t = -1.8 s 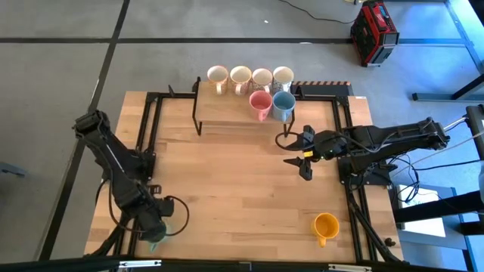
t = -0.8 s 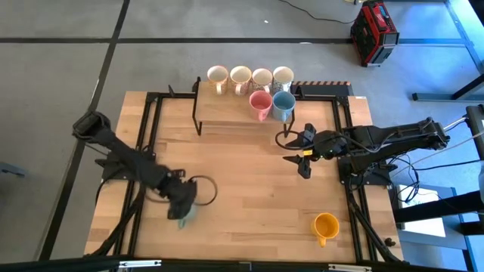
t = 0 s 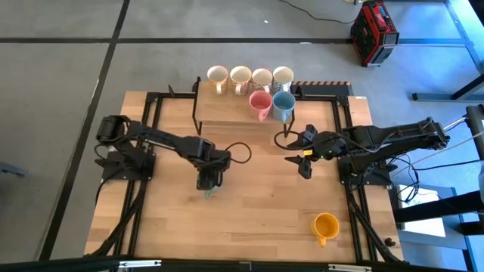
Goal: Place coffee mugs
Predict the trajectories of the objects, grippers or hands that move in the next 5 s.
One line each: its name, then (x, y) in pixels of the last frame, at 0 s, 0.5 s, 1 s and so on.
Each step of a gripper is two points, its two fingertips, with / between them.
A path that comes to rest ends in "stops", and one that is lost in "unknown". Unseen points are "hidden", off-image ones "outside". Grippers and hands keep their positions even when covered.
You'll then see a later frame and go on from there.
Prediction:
green mug: (211, 182) (209, 181) (209, 181) (209, 181) (209, 181) (209, 181) (209, 180) (209, 179) (213, 172) (231, 131) (234, 106)
robot's left gripper: (211, 173)/(211, 174) (210, 170)/(210, 175) (209, 162)/(212, 168) (206, 188)/(211, 192) (203, 185)/(211, 190) (207, 198)/(214, 203) (203, 190)/(211, 195) (206, 189)/(208, 190) (210, 183)/(211, 184) (231, 144)/(232, 145) (235, 112)/(237, 113)
robot's right gripper: (285, 158)/(288, 147) (285, 158)/(288, 147) (287, 159)/(288, 147) (291, 160)/(291, 148) (291, 162)/(290, 149) (291, 162)/(290, 149) (292, 162)/(291, 150) (292, 162)/(291, 150) (293, 163)/(292, 151) (307, 148)/(308, 134) (317, 143)/(317, 130)

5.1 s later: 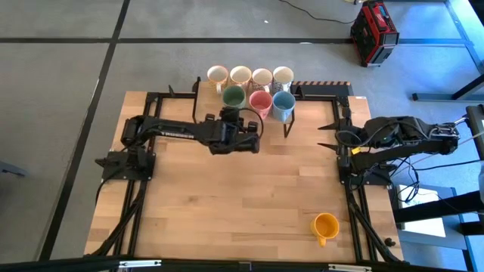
robot's left gripper: (235, 112)/(237, 112) (238, 115)/(240, 115) (239, 116)/(241, 117) (238, 117)/(243, 118) (237, 115)/(244, 116) (241, 109)/(248, 111) (255, 124)/(261, 129) (263, 180)/(268, 186) (258, 198)/(262, 205) stops
robot's right gripper: (317, 143)/(318, 130) (318, 145)/(319, 132) (318, 145)/(319, 132) (318, 147)/(318, 134) (318, 147)/(318, 134) (318, 147)/(318, 134) (319, 152)/(318, 139) (321, 175)/(316, 163) (325, 212)/(321, 201) (336, 218)/(338, 207) (324, 220)/(326, 209)

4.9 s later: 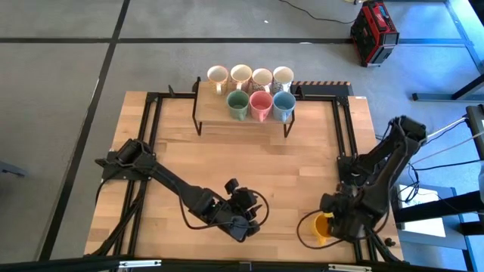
yellow mug: (325, 227) (324, 227) (317, 222) (281, 190) (275, 187) (273, 187) (273, 187) (273, 187) (273, 187) (274, 187) (279, 187)
robot's left gripper: (258, 197)/(262, 205) (258, 197)/(261, 204) (258, 196)/(262, 203) (251, 219)/(253, 227) (250, 226)/(253, 234) (251, 225)/(254, 233) (254, 222)/(257, 230) (262, 197)/(267, 203) (264, 197)/(269, 202) (265, 194)/(269, 199) (268, 197)/(269, 198)
robot's right gripper: (327, 218)/(330, 207) (321, 220)/(322, 210) (316, 212)/(316, 211) (283, 182)/(283, 181) (276, 179)/(276, 179) (271, 181)/(272, 178) (282, 175)/(282, 165) (313, 173)/(312, 163) (320, 169)/(319, 160) stops

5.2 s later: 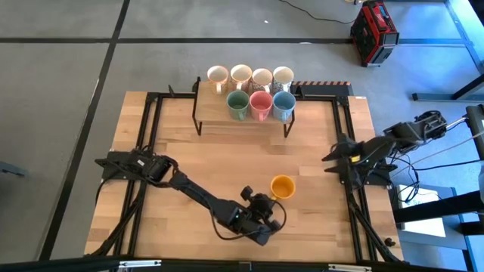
yellow mug: (282, 188) (290, 177) (267, 150) (234, 107) (203, 90) (210, 101) (212, 104) stops
robot's left gripper: (274, 199)/(275, 201) (282, 190)/(283, 192) (262, 166)/(264, 168) (231, 123)/(233, 125) (202, 103)/(204, 103) (213, 114)/(215, 114) (212, 115)/(214, 116) (215, 114)/(218, 115) (214, 115)/(219, 116) (211, 114)/(218, 116) (216, 111)/(223, 115)
robot's right gripper: (324, 171)/(322, 162) (335, 165)/(332, 155) (343, 155)/(339, 145) (339, 143)/(338, 133) (338, 133)/(340, 124) (339, 129)/(340, 120) (339, 129)/(340, 121) (339, 130)/(340, 121) (339, 130)/(340, 121) stops

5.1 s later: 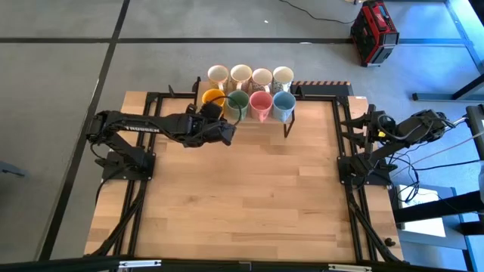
robot's left gripper: (216, 110)/(223, 114) (224, 106)/(230, 112) (232, 135)/(233, 139) (204, 134)/(204, 134) (206, 140)/(206, 140) (200, 145)/(200, 146) (193, 149)/(193, 149) stops
robot's right gripper: (338, 134)/(340, 125) (338, 136)/(339, 127) (338, 136)/(338, 134) (347, 128)/(347, 127) (340, 135)/(339, 133) (319, 152)/(319, 151) (310, 164)/(309, 162) (305, 159)/(304, 157) (303, 150)/(303, 149) stops

